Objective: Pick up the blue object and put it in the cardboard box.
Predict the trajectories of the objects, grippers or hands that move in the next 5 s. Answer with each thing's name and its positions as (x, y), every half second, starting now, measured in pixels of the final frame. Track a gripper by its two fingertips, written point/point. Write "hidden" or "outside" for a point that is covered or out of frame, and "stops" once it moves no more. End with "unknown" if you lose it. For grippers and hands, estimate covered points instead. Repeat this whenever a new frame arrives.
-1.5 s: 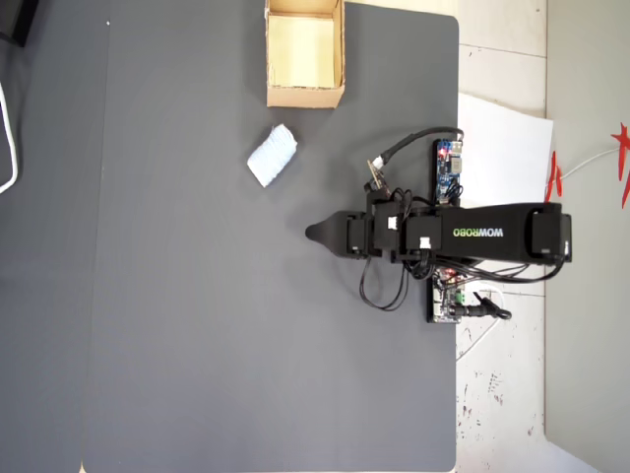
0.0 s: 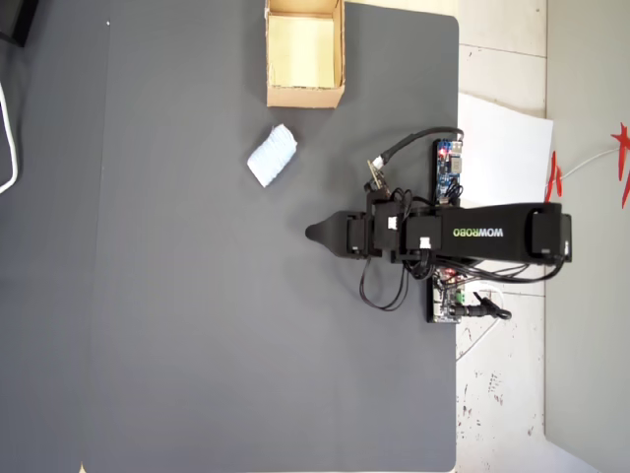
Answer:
black robot gripper: (306, 233)/(311, 234) (306, 233)/(311, 234) (306, 233)/(311, 234) (306, 233)/(311, 234) (306, 233)/(311, 234) (306, 233)/(311, 234) (304, 227)/(310, 229) (297, 210)/(314, 231) (279, 179)/(303, 202) (263, 149)/(287, 173) (257, 134)/(277, 155)

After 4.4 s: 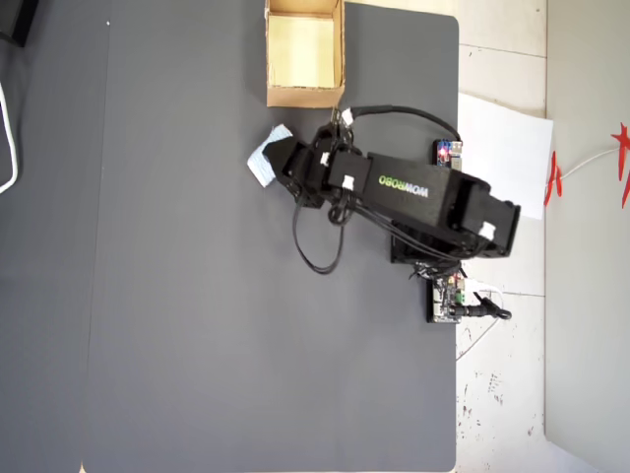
light blue yarn spool: (272, 155) (269, 150) (265, 138) (271, 108) (306, 25) stops
black robot gripper: (264, 152)/(289, 176) (258, 136)/(278, 158) (255, 127)/(275, 146) (262, 97)/(281, 117) (299, 8)/(309, 40) (304, 12)/(313, 48) (299, 33)/(307, 72) (283, 116)/(293, 140) (299, 187)/(306, 196) (306, 215)/(312, 218) (307, 216)/(312, 219)

